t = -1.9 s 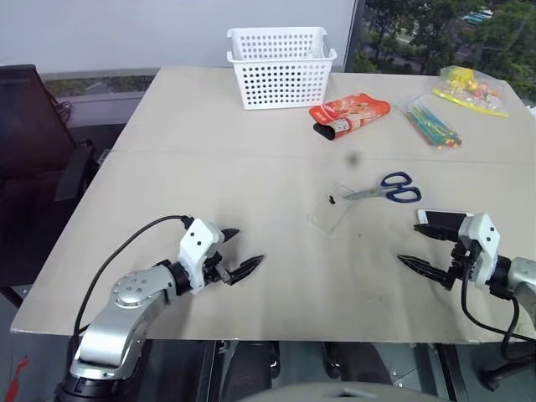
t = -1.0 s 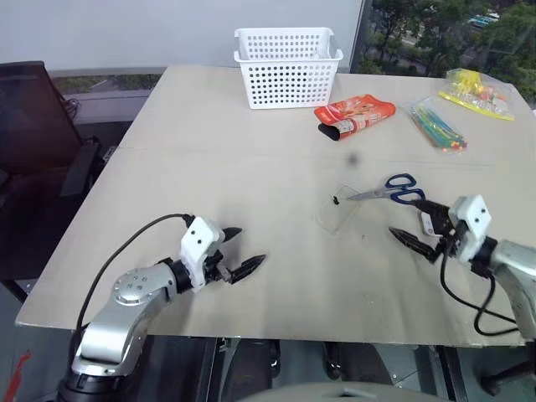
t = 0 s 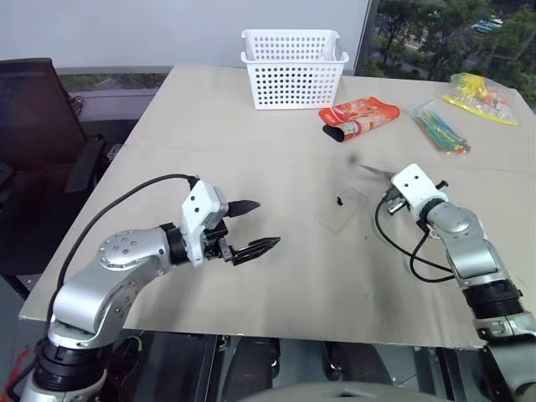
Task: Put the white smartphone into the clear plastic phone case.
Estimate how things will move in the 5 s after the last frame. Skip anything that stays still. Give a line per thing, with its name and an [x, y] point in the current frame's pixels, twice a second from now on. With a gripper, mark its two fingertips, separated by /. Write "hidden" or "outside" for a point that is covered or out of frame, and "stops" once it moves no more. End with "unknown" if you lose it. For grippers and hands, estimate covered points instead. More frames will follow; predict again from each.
blue-handled scissors: [400, 179] [398, 152] [389, 125] [378, 131] [366, 134] [372, 133] [380, 135] stops
clear plastic phone case: [342, 210] [339, 210] [337, 209] [336, 208] [330, 207] [332, 209] [339, 209] [341, 202] [344, 186] [344, 172] [340, 230]
white smartphone: [456, 227] [454, 226] [452, 224] [449, 223] [443, 220] [450, 224] [456, 228] stops
small black scrap: [339, 201] [336, 200] [335, 200] [333, 199] [327, 198] [330, 199] [337, 200] [343, 205] [356, 218] [363, 222] [363, 221]
left gripper: [260, 203]/[281, 238] [264, 185]/[288, 216] [261, 176]/[287, 205] [254, 177]/[280, 205] [251, 179]/[276, 208] [248, 184]/[274, 211] [290, 193]/[316, 218] [331, 202]/[352, 221] [341, 201]/[349, 208] [339, 189]/[342, 193] [329, 244]/[332, 249]
right gripper: [396, 178]/[392, 181] [396, 148]/[392, 152] [387, 143]/[376, 150] [374, 183]/[352, 196] [370, 206]/[346, 218] [372, 199]/[352, 215] [396, 207]/[376, 235] [415, 218]/[393, 249] [417, 216]/[393, 246] [424, 212]/[398, 242] [441, 211]/[413, 238]

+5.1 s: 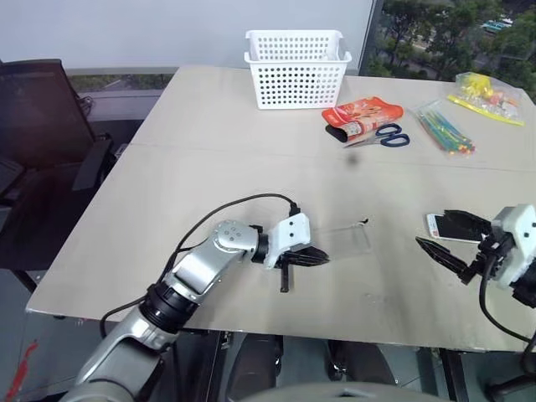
blue-handled scissors: [383, 137] [381, 136] [376, 134] [382, 136] [381, 136] [380, 136] [381, 137] [385, 141] [372, 134] [379, 133] [377, 133]
white smartphone: [458, 229] [456, 228] [453, 226] [462, 255] [462, 258] [462, 261] [462, 263] [464, 269] [396, 230] [356, 224] [356, 234]
left gripper: [327, 255]/[330, 260] [332, 239]/[333, 281] [272, 206]/[285, 245] [266, 225]/[279, 266] [284, 235]/[291, 281] [298, 237]/[301, 286] [299, 233]/[301, 281] [299, 234]/[301, 282] [287, 219]/[292, 261] [310, 215]/[311, 219] [327, 231]/[327, 235]
right gripper: [444, 211]/[415, 238] [461, 218]/[436, 245] [460, 192]/[441, 209] [449, 234]/[441, 250] [466, 241]/[458, 266] [476, 247]/[471, 280] [472, 250]/[472, 286] [473, 260]/[473, 290] [405, 218]/[410, 251] [363, 207]/[374, 237] [360, 215]/[374, 245]

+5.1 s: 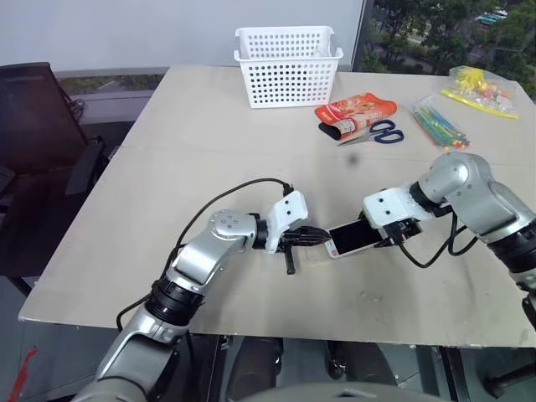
blue-handled scissors: [377, 133] [377, 133] [377, 133] [377, 136] [376, 137] [375, 136] [374, 136] [369, 136] [368, 136] [368, 136] [358, 140]
clear plastic phone case: [334, 245] [334, 245] [334, 246] [335, 247] [338, 244] [340, 242] [343, 239] [339, 239] [338, 240] [337, 241] [330, 242]
white smartphone: [356, 236] [355, 238] [354, 239] [355, 242] [353, 241] [349, 239] [345, 237] [340, 237] [338, 238] [337, 240] [330, 240]
small black scrap: hidden hidden [357, 222] [358, 221] [358, 221] [357, 220] [356, 219] [352, 219] [352, 220] [352, 221] [344, 222]
left gripper: [330, 234]/[331, 238] [333, 235]/[334, 239] [335, 236]/[337, 240] [335, 235]/[336, 239] [330, 237]/[331, 240] [321, 239]/[322, 242] [312, 240]/[313, 244] [315, 239]/[316, 242] [323, 237]/[324, 241] [331, 236]/[332, 240] [322, 237]/[323, 240]
right gripper: [359, 216]/[374, 246] [360, 218]/[373, 248] [359, 221]/[371, 249] [356, 215]/[367, 251] [359, 216]/[367, 247] [368, 226]/[372, 244] [376, 236]/[377, 240] [371, 235]/[371, 239] [368, 234]/[368, 238] [365, 234]/[365, 237] [357, 233]/[357, 236]

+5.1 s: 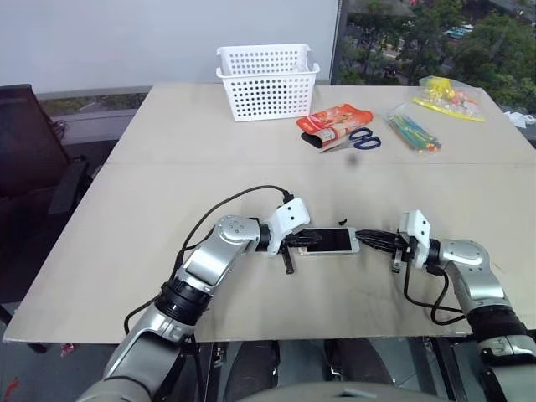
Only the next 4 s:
blue-handled scissors: [356, 141] [342, 147] [336, 150] [340, 147] [343, 145] [344, 144] [343, 145] [343, 144] [346, 138]
clear plastic phone case: [329, 242] [321, 243] [315, 251] [313, 259] stops
white smartphone: [329, 240] [321, 242] [315, 249] [313, 257] stops
small black scrap: [343, 222] [332, 224] [327, 230] [328, 235] [330, 234] stops
left gripper: [321, 237]/[322, 240] [317, 242]/[318, 246] [317, 244]/[318, 248] [321, 241]/[323, 245] [323, 240]/[325, 244] [326, 241]/[327, 245] [326, 246]/[328, 250] [311, 234]/[312, 237] [265, 206]/[273, 215]
right gripper: [355, 233]/[355, 236] [343, 232]/[344, 236] [338, 239]/[339, 243] [341, 254]/[342, 258] [340, 261]/[341, 266] [336, 260]/[336, 264] [335, 258]/[336, 262] [348, 246]/[348, 256] [388, 227]/[384, 257]

